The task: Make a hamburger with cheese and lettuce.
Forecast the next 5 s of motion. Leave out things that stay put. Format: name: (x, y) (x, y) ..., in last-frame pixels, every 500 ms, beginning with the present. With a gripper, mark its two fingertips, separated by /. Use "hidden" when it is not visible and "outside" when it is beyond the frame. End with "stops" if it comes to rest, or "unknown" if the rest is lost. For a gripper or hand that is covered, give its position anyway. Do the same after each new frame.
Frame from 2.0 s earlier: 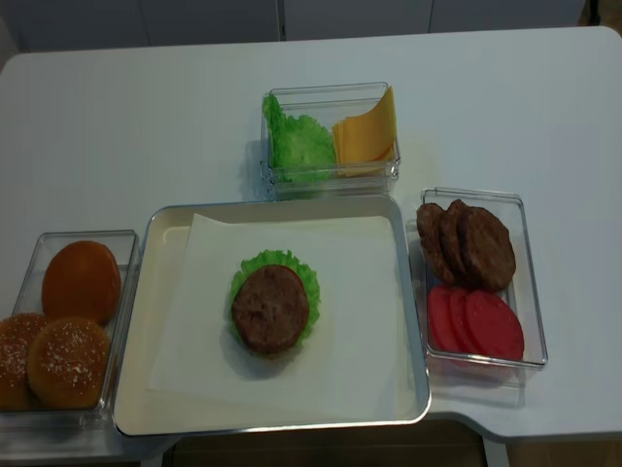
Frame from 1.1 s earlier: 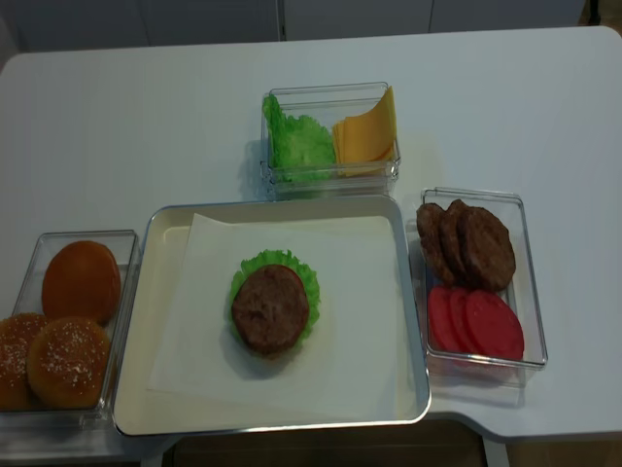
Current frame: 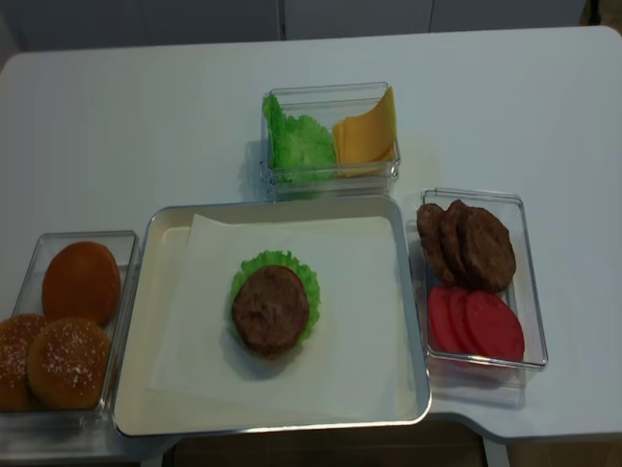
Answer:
black robot gripper: outside (590, 331)/(594, 309) (493, 165)/(495, 147) (443, 103)/(445, 87) (412, 81)/(413, 68) (394, 92)/(396, 80) (383, 99)/(385, 88) (384, 101)/(386, 89) stops

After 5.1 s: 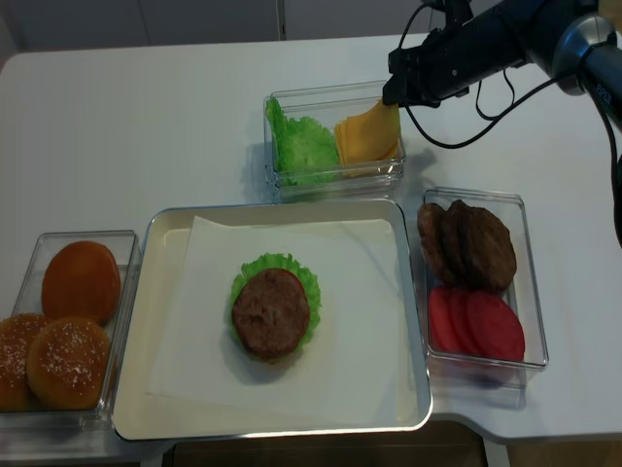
yellow cheese slice: (374, 131) (375, 131) (375, 131) (376, 130) (376, 130) (377, 128) (383, 111) (394, 79) (405, 46) (370, 59) (335, 112)
black robot gripper: (385, 104)/(387, 92) (386, 105)/(388, 93) (388, 102)/(389, 93) (390, 100)/(390, 93) (391, 99)/(391, 94) (391, 96)/(391, 91) (393, 91)/(393, 86) outside outside (366, 5)/(370, 2) (328, 56)/(333, 53)

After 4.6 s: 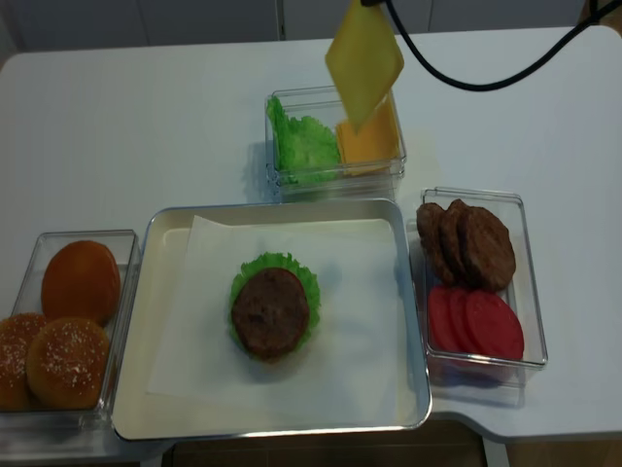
yellow cheese slice: (364, 61) (331, 118) (297, 176) (276, 232) (268, 287) (260, 302) (246, 319) (252, 320) (260, 317) (262, 321) (264, 324)
black robot gripper: (366, 5)/(370, 2) (323, 63)/(328, 60) (280, 121)/(285, 117) (255, 177)/(261, 173) (244, 237)/(250, 233) (234, 263)/(239, 259) (222, 282)/(227, 278) (229, 282)/(235, 278) (242, 274)/(248, 270) (249, 275)/(255, 271) (257, 275)/(263, 272)

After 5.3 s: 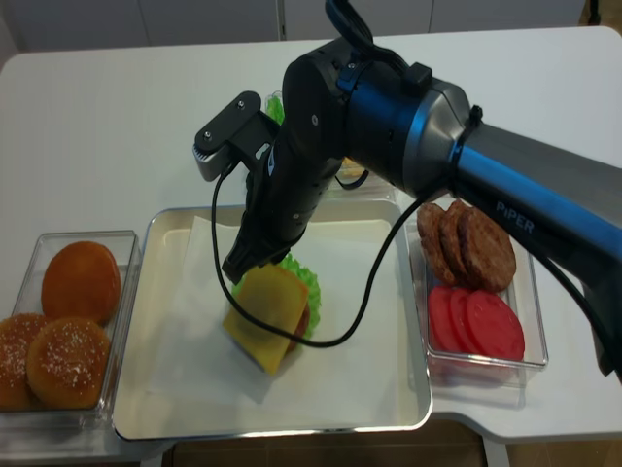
black robot gripper: (259, 267)/(265, 264) (259, 265)/(265, 262) (260, 264)/(267, 260) (253, 272)/(268, 267) (245, 279)/(269, 273) (244, 278)/(273, 273) (283, 235)/(313, 235) (428, 160)/(464, 146) (525, 163)/(562, 159) (583, 245)/(612, 245) outside

